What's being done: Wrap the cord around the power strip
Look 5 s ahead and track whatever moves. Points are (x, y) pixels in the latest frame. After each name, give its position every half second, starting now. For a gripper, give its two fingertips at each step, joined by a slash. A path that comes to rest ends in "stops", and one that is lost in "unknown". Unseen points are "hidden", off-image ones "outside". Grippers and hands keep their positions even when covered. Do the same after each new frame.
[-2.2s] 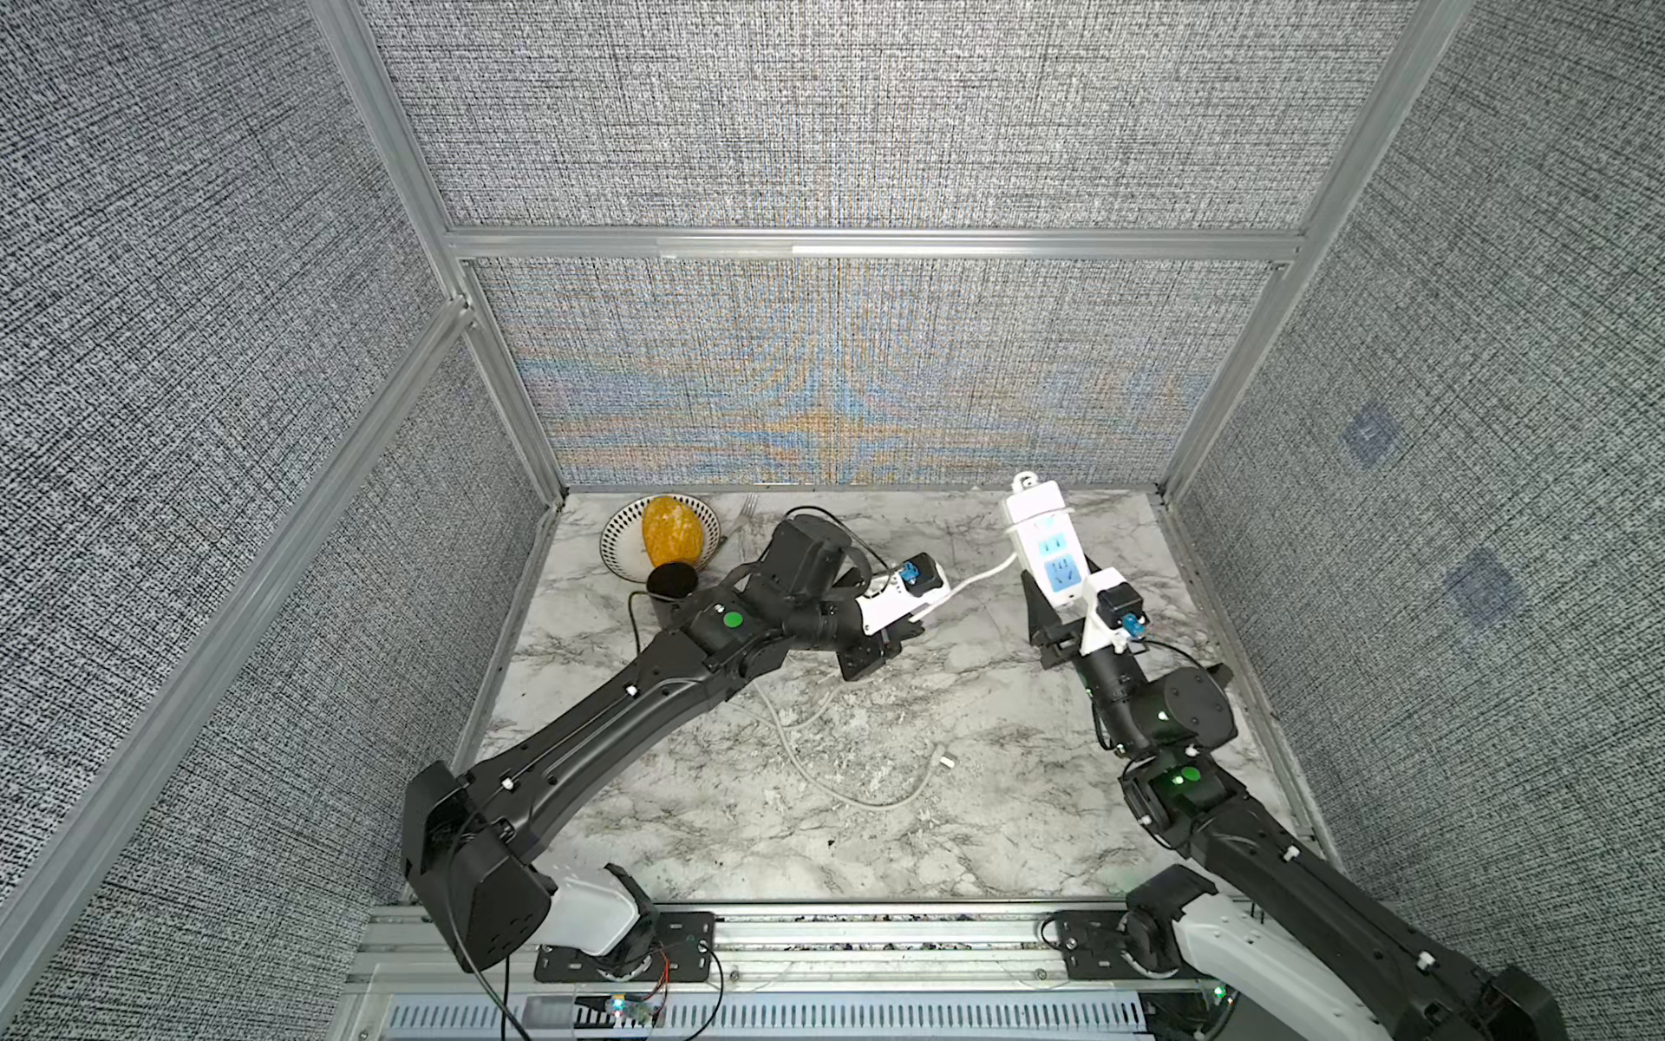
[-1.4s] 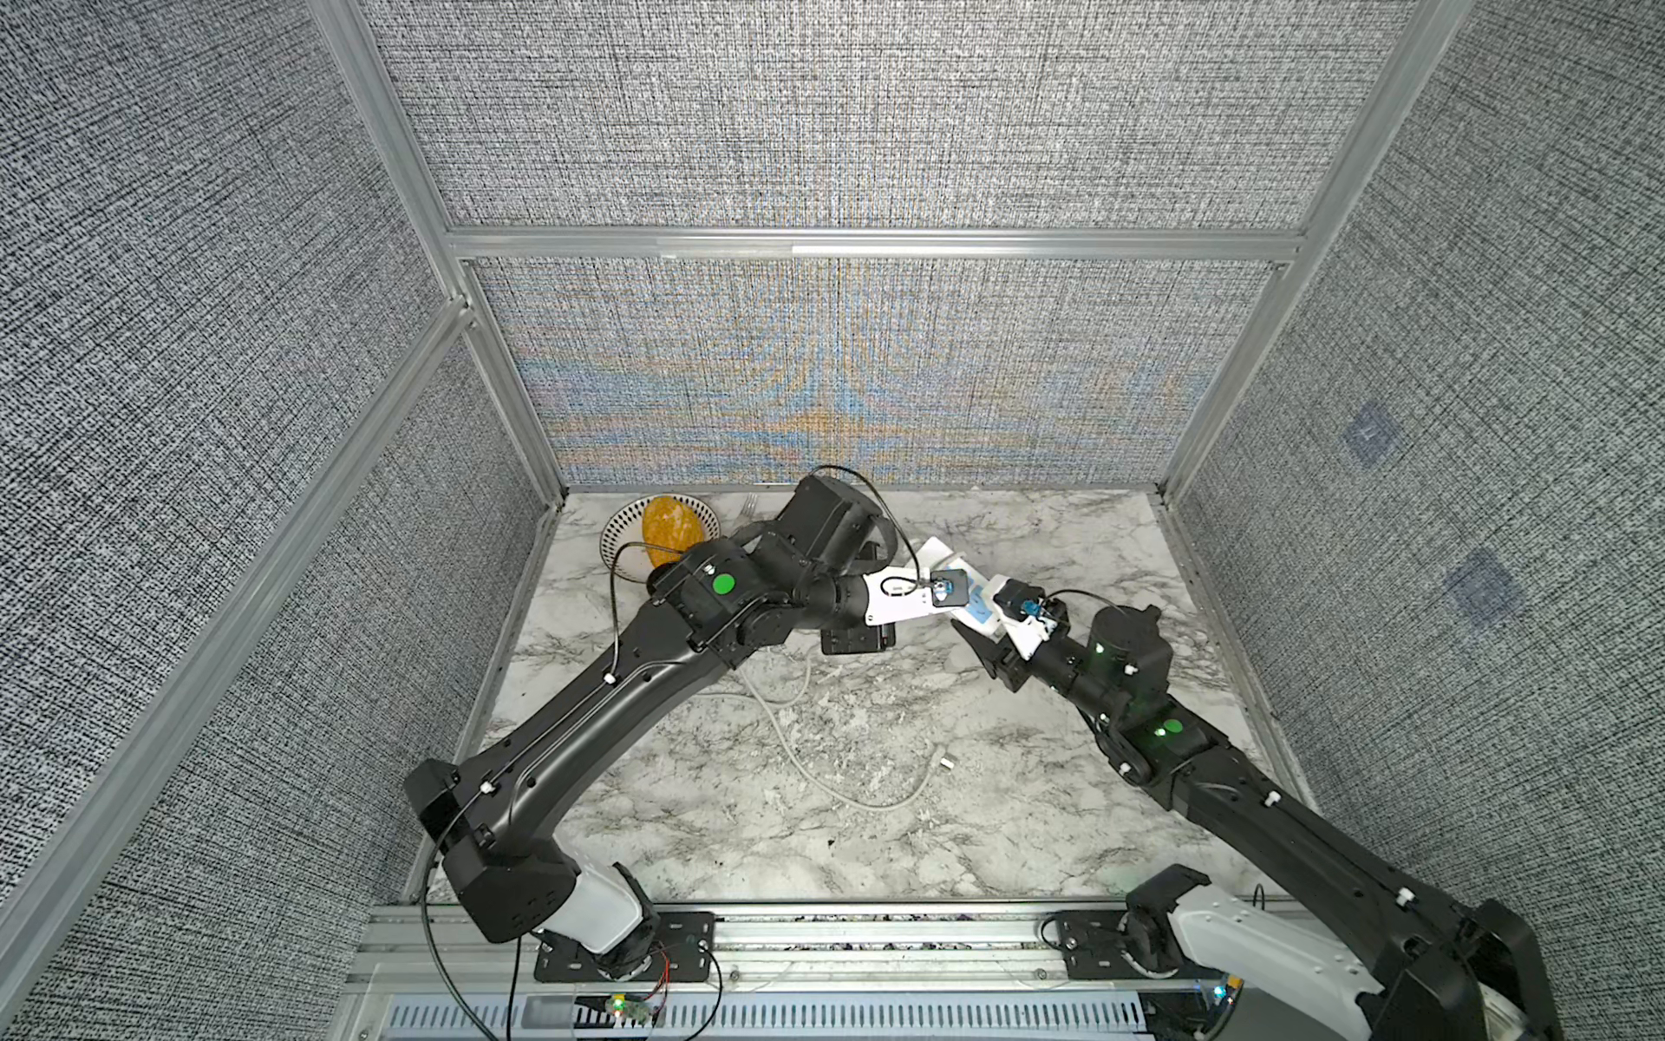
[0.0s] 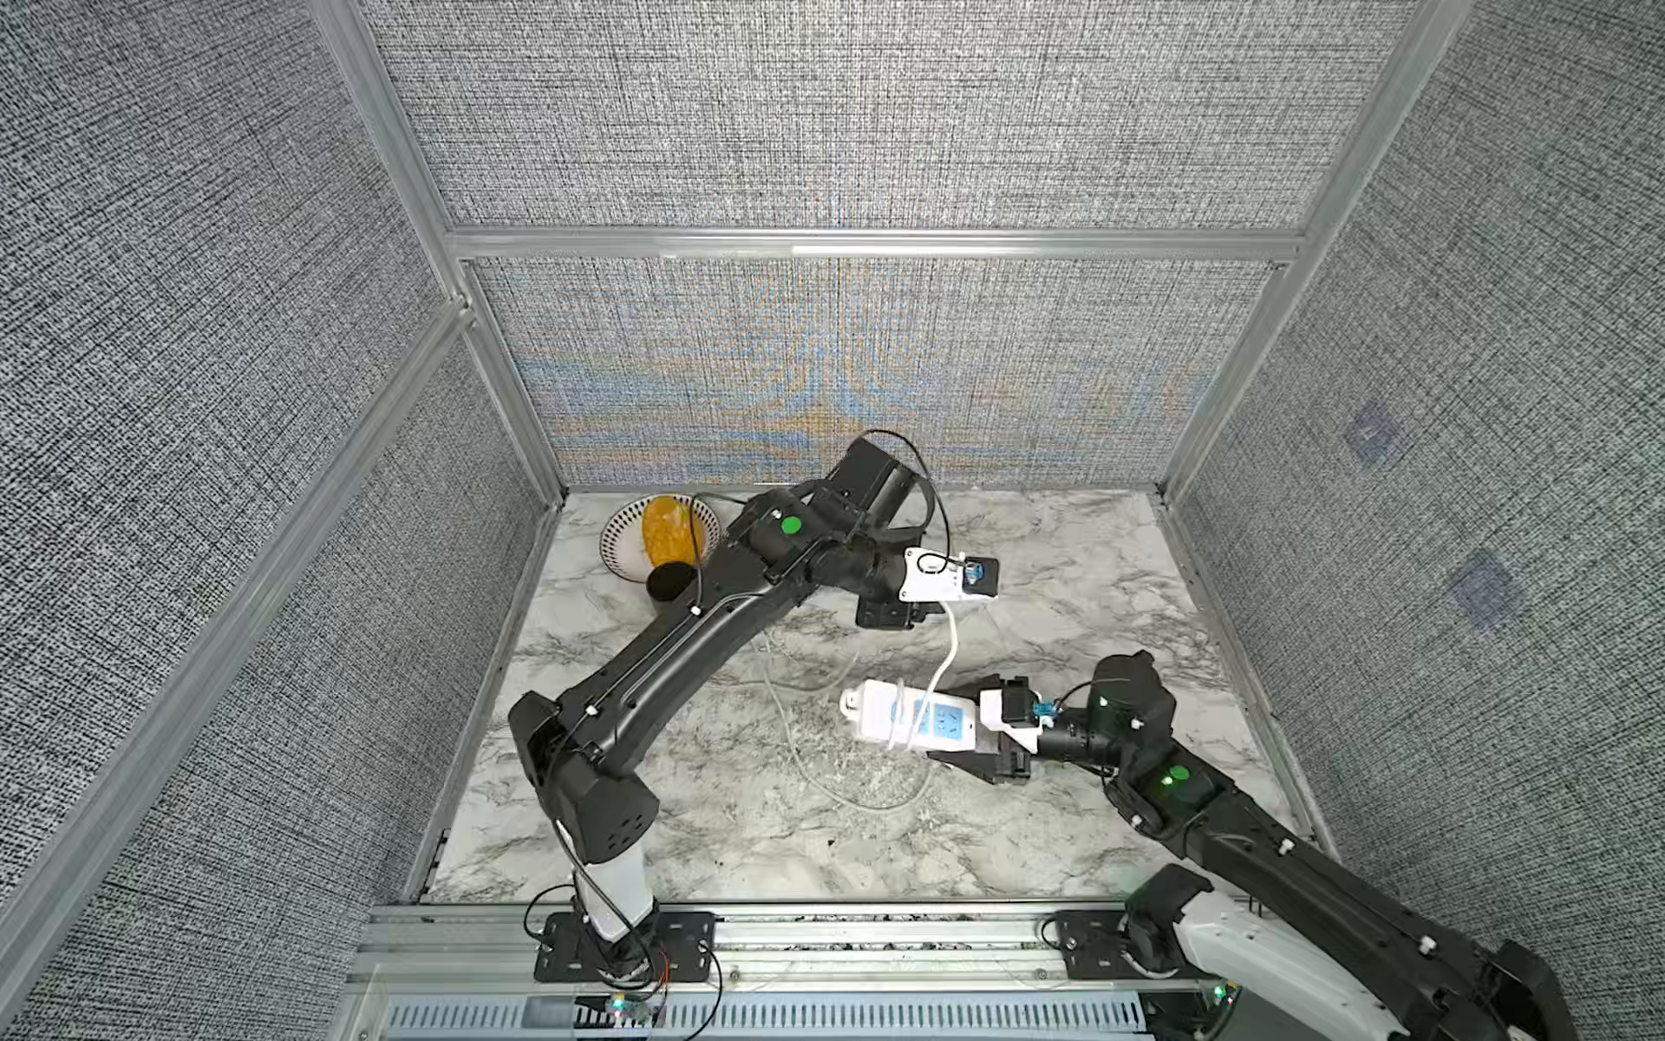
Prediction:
white and blue power strip: (913, 718) (923, 708) (934, 697) (950, 682) (970, 658) (992, 616) (1013, 573) (992, 580) (958, 634) (940, 681) (931, 710)
robot's left gripper: (940, 591)/(939, 607) (943, 616)/(943, 631) (957, 617)/(958, 633) (959, 651)/(962, 665) (955, 670)/(959, 680) (943, 685)/(947, 694) (931, 662)/(933, 665) (899, 605)/(902, 612) (907, 598)/(907, 605) (926, 606)/(923, 618) (918, 617)/(916, 633)
robot's right gripper: (927, 753)/(929, 700) (932, 744)/(936, 689) (938, 731)/(947, 676) (949, 713)/(964, 659) (964, 691)/(988, 641) (980, 651)/(1014, 611) (1002, 600)/(1044, 576) (985, 607)/(1023, 582) (950, 656)/(973, 619) (937, 725)/(941, 676) (944, 744)/(943, 691)

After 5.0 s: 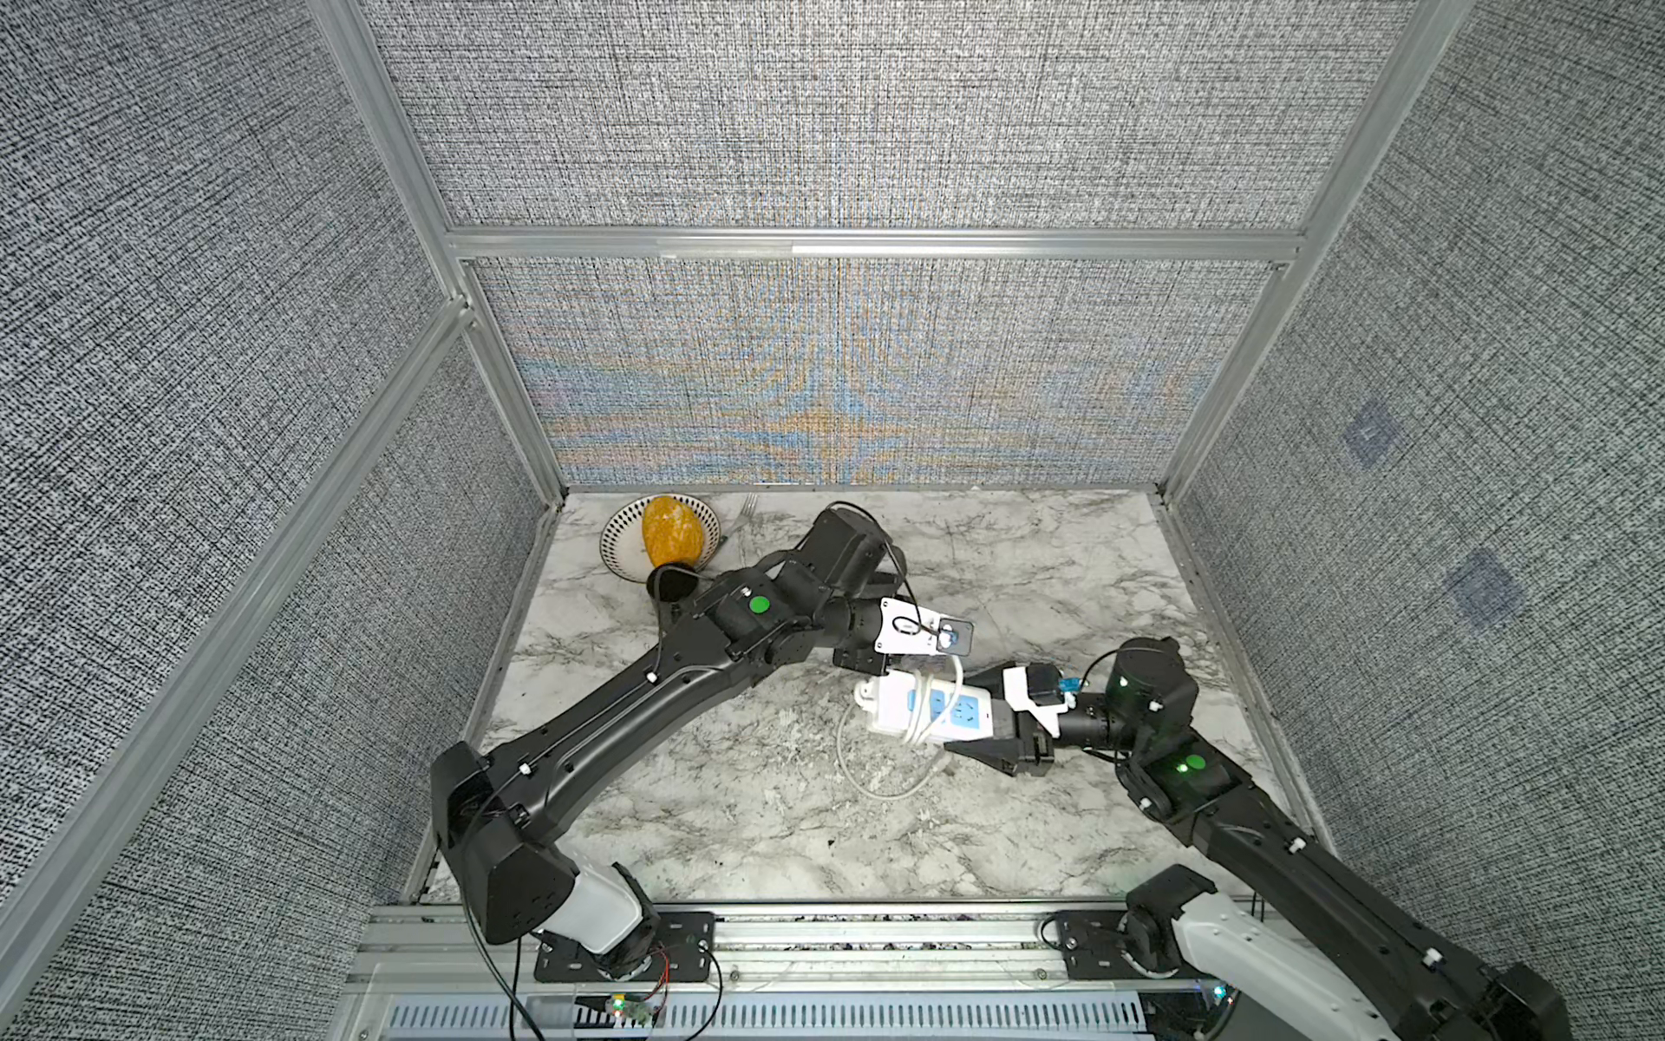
white and blue power strip: (931, 710) (931, 708) (934, 671) (939, 661) (952, 641) (975, 614) (994, 569) (961, 585) (925, 629) (915, 667) (913, 695)
white power cord: (892, 721) (900, 716) (905, 705) (908, 697) (911, 692) (912, 701) (918, 691) (894, 679) (871, 669) (877, 677) (895, 695)
robot's left gripper: (918, 617)/(916, 633) (915, 623)/(918, 647) (919, 644)/(930, 676) (959, 621)/(973, 650) (952, 638)/(954, 641) (904, 658)/(906, 661) (911, 683)/(913, 686) (899, 664)/(900, 669) (871, 629)/(872, 634) (884, 637)/(883, 642) (904, 641)/(903, 655)
robot's right gripper: (944, 744)/(943, 691) (946, 743)/(942, 689) (950, 708)/(947, 655) (952, 697)/(949, 645) (962, 681)/(964, 629) (981, 654)/(994, 606) (990, 597)/(1019, 567) (958, 611)/(985, 579) (930, 659)/(948, 621) (915, 732)/(913, 684) (932, 765)/(923, 710)

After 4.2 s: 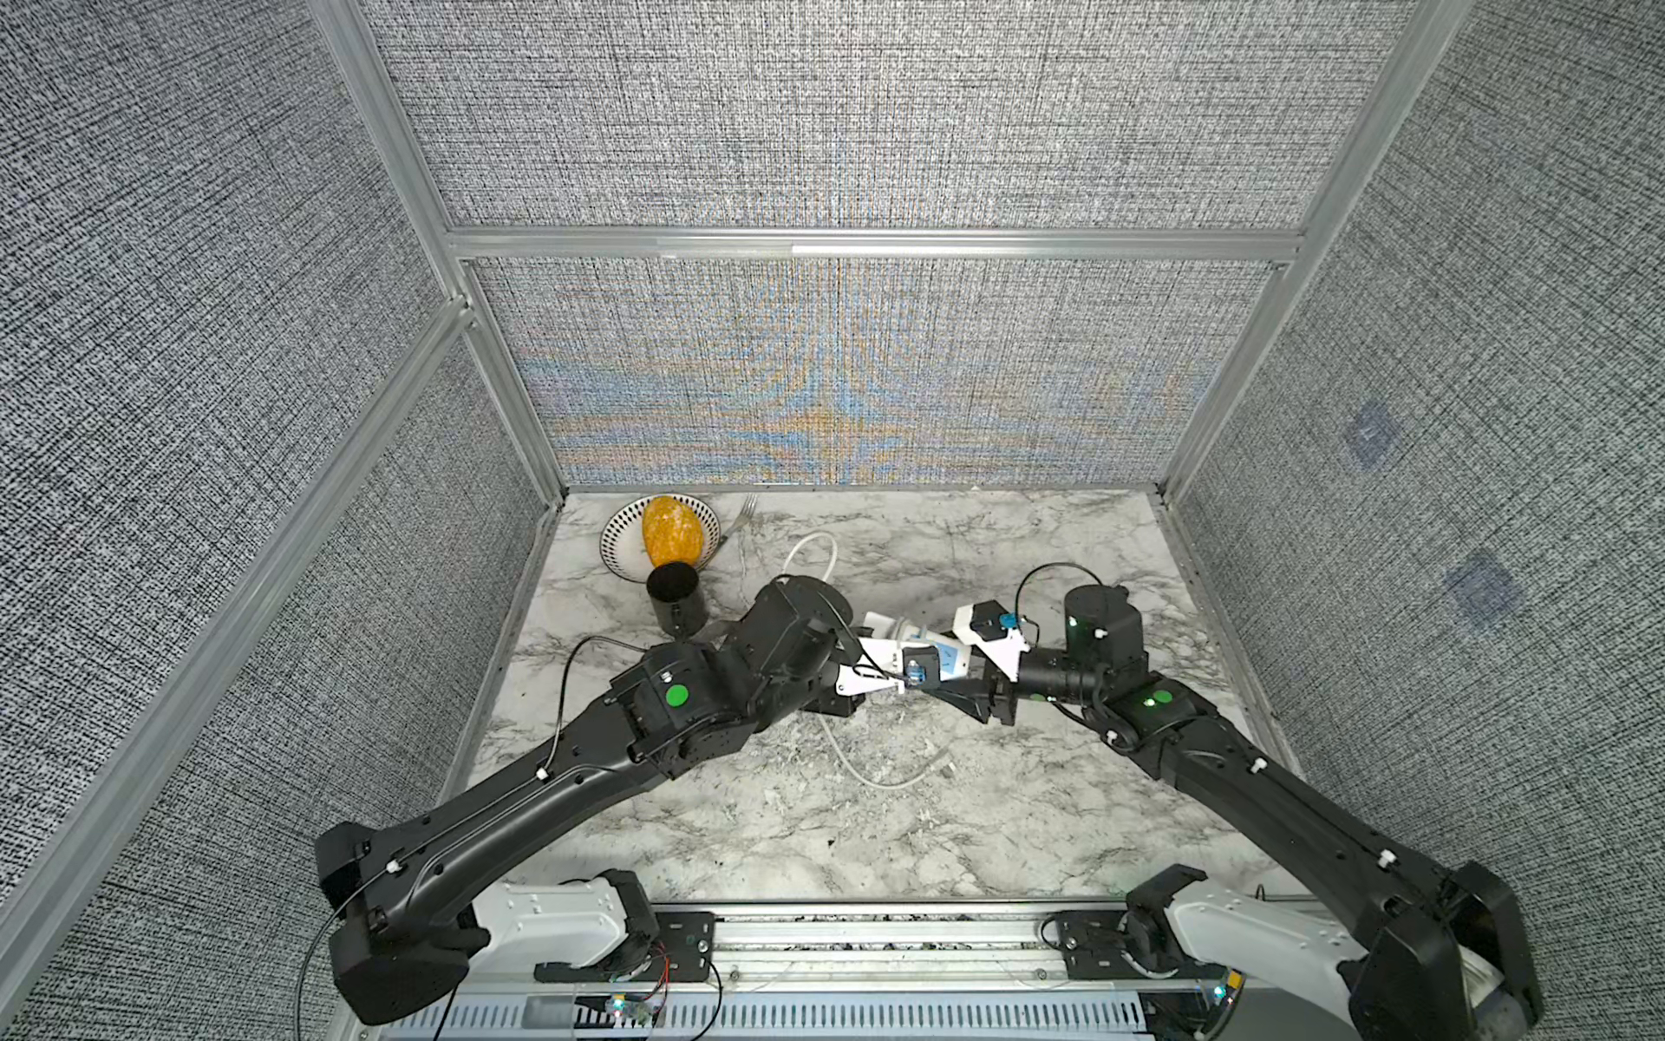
white and blue power strip: (916, 651) (914, 679) (912, 707) (910, 718) (905, 691) (903, 673) (908, 665) (931, 627) (986, 553) (1018, 530) (1008, 542)
white power cord: (866, 666) (884, 684) (902, 702) (912, 710) (904, 696) (903, 684) (912, 675) (925, 656) (932, 622) (936, 602) (933, 587)
robot's left gripper: (866, 627)/(866, 632) (889, 637)/(888, 647) (912, 633)/(913, 663) (892, 603)/(907, 646) (857, 648)/(880, 689) (915, 641)/(939, 682) (972, 622)/(995, 656) (955, 650)/(957, 653) (880, 665)/(882, 667) (812, 653)/(814, 656) (776, 628)/(778, 631)
robot's right gripper: (922, 688)/(931, 645) (924, 752)/(919, 700) (933, 763)/(923, 707) (930, 746)/(922, 691) (925, 719)/(917, 665) (923, 707)/(915, 653) (922, 705)/(914, 651) (936, 657)/(943, 604) (977, 590)/(1006, 551) (1011, 556)/(1050, 530) (1016, 556)/(1057, 537)

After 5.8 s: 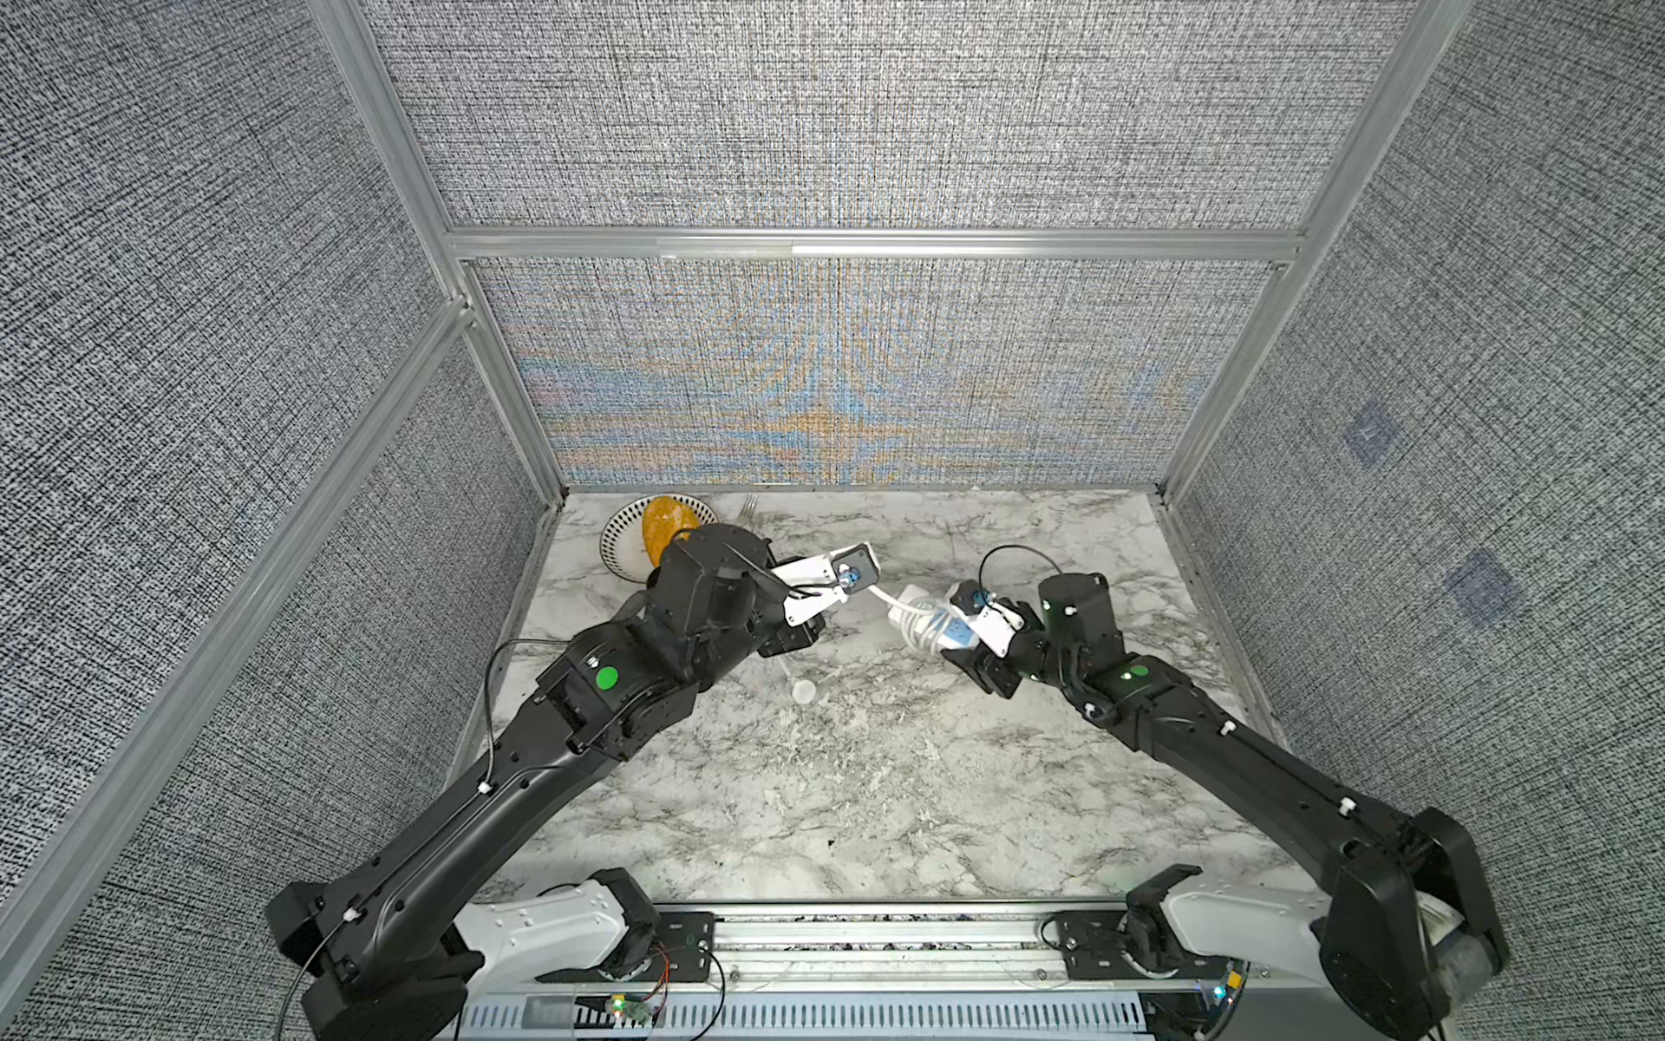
white and blue power strip: (937, 625) (918, 684) (900, 744) (934, 673) (969, 601) (998, 545) (1007, 549) (1020, 555) (989, 580) (944, 647) (928, 702)
white power cord: (900, 619) (901, 651) (903, 682) (926, 636) (949, 591) (970, 555) (981, 557) (993, 568) (969, 586) (932, 641) (927, 691)
robot's left gripper: (816, 556)/(818, 561) (820, 490)/(822, 495) (847, 478)/(848, 482) (870, 524)/(873, 527) (877, 598)/(879, 601) (890, 617)/(892, 621) (907, 635)/(908, 639) (914, 673)/(915, 677) (909, 660)/(909, 664) (896, 608)/(896, 613) (917, 612)/(917, 618)
robot's right gripper: (942, 652)/(964, 618) (918, 768)/(918, 720) (918, 778)/(917, 722) (940, 696)/(964, 643) (975, 597)/(1019, 561) (982, 574)/(1027, 550) (992, 575)/(1038, 556) (1013, 572)/(1058, 558) (975, 604)/(1015, 582) (935, 686)/(957, 646) (942, 747)/(949, 693)

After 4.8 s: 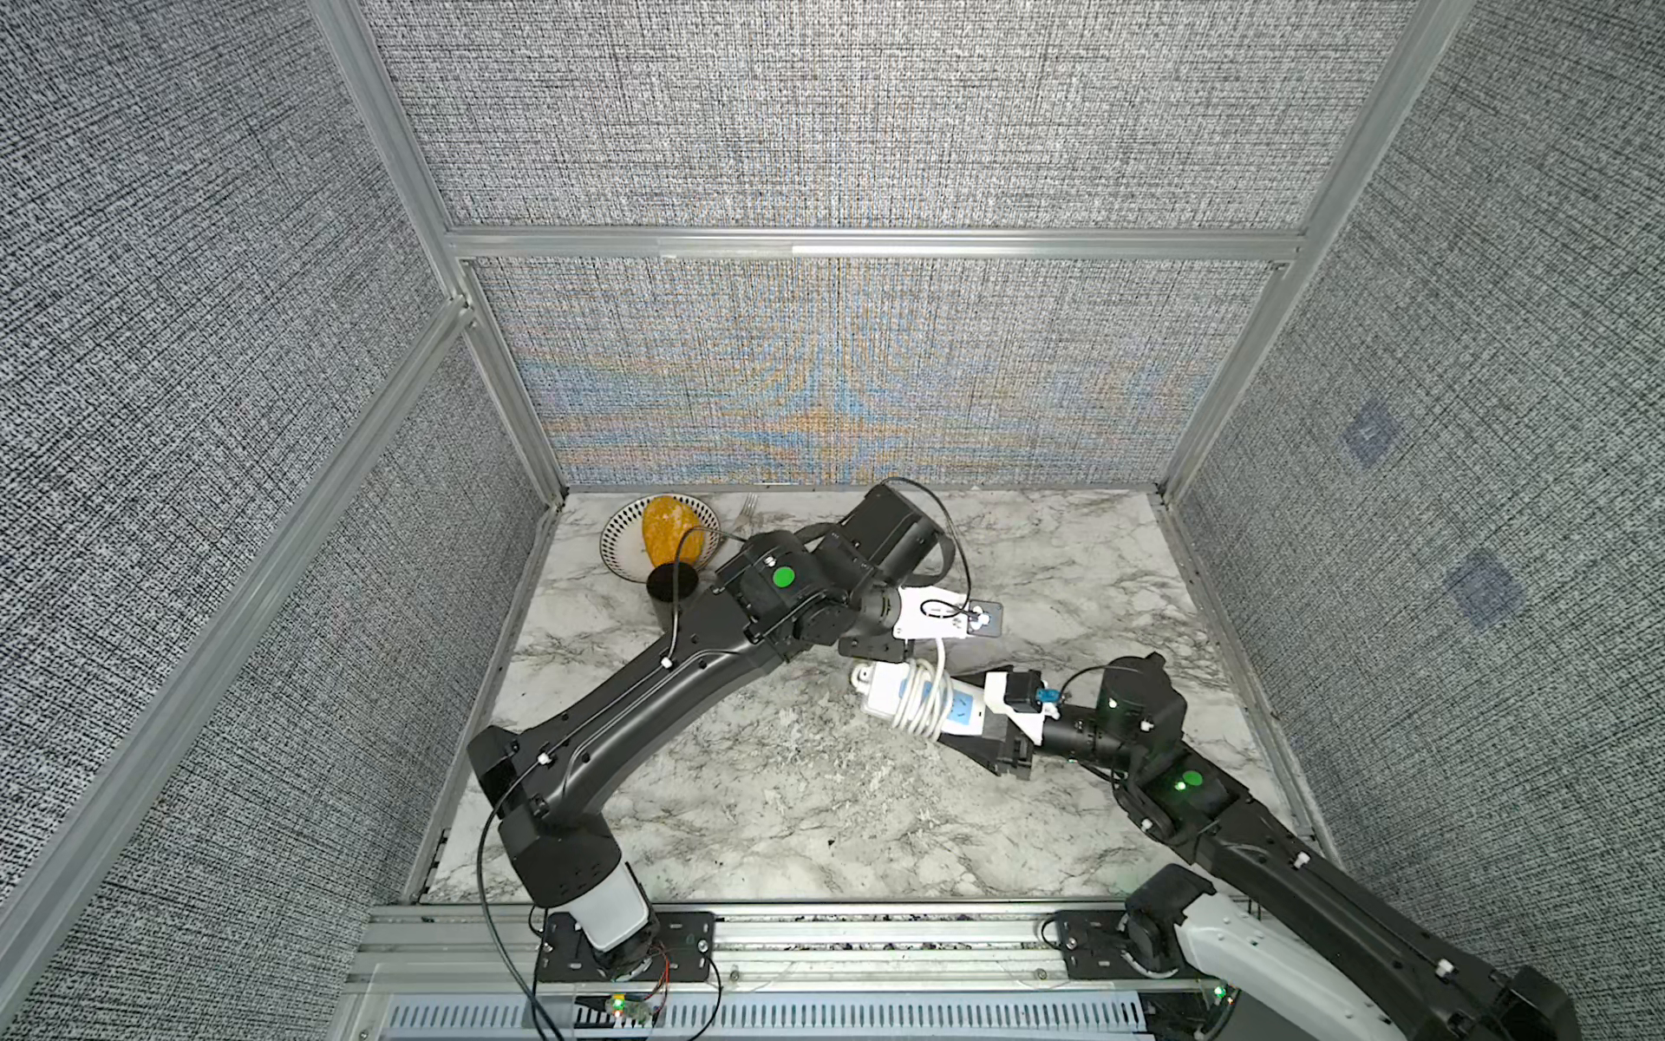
white and blue power strip: (924, 700) (935, 706) (950, 705) (976, 677) (1015, 627) (1025, 599) (1005, 586) (996, 580) (994, 582) (997, 580) (1026, 550)
white power cord: (921, 690) (935, 694) (951, 694) (973, 674) (1002, 630) (1012, 604) (995, 593) (989, 588) (988, 589) (991, 585) (1016, 556)
robot's left gripper: (906, 604)/(905, 608) (935, 612)/(935, 627) (940, 626)/(945, 645) (940, 646)/(948, 662) (943, 672)/(947, 679) (942, 674)/(947, 681) (962, 659)/(977, 683) (974, 642)/(990, 661) (982, 641)/(1000, 666) (1007, 666)/(1008, 667) (958, 646)/(960, 649)
robot's right gripper: (934, 736)/(942, 686) (948, 750)/(953, 692) (955, 740)/(963, 682) (974, 711)/(996, 656) (1000, 660)/(1036, 617) (1009, 633)/(1050, 601) (992, 611)/(1029, 571) (987, 621)/(1017, 573) (984, 624)/(1014, 576) (987, 622)/(1017, 575) (1012, 586)/(1053, 549)

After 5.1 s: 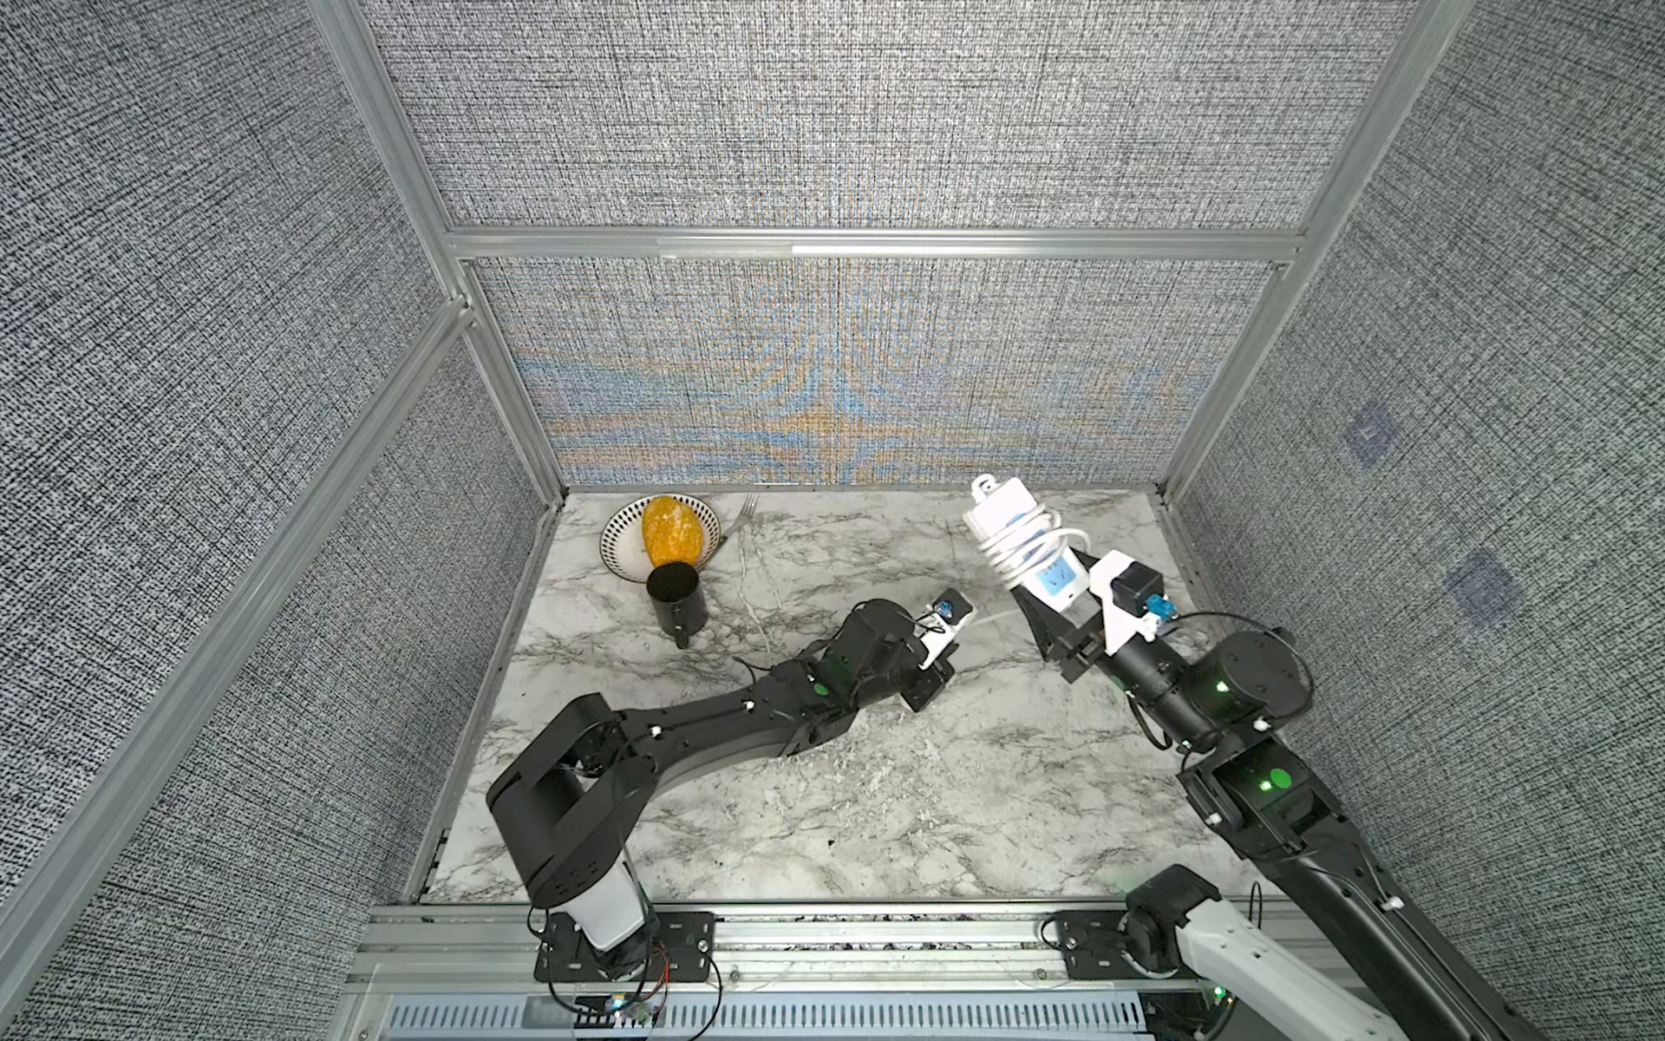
white and blue power strip: (1030, 547) (1025, 573) (998, 605) (955, 654) (939, 701) (946, 705) (956, 693) (965, 679) (957, 700) (950, 713) (950, 716)
white power cord: (1020, 552) (1009, 573) (985, 605) (943, 649) (936, 692) (948, 696) (956, 686) (960, 674) (952, 695) (942, 710) (939, 710)
robot's left gripper: (952, 643)/(954, 646) (887, 619)/(889, 622) (874, 591)/(875, 595) (920, 587)/(920, 591) (920, 588)/(919, 593) (948, 624)/(948, 630) (973, 636)/(975, 645) (978, 641)/(979, 644) (943, 683)/(945, 685) (932, 720)/(934, 721) (912, 715)/(924, 719)
robot's right gripper: (1013, 583)/(1055, 549) (1012, 603)/(1051, 580) (991, 638)/(1024, 615) (947, 676)/(970, 643) (941, 744)/(950, 693) (953, 745)/(963, 690) (956, 717)/(975, 665) (962, 714)/(985, 666) (955, 727)/(978, 686) (948, 741)/(972, 708) (943, 744)/(967, 713)

